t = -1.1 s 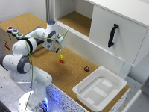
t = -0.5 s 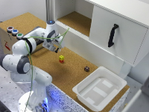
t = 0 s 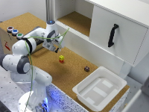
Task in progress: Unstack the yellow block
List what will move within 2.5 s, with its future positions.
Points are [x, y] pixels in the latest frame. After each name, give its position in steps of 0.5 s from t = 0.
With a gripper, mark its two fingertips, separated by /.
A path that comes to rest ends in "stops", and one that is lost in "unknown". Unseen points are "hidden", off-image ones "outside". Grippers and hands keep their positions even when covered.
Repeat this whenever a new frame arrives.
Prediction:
gripper: [60, 48]/[54, 44] [59, 47]/[53, 43] [57, 45]/[50, 42] [55, 47]/[49, 43] [53, 47]/[51, 46] [53, 49]/[53, 49]

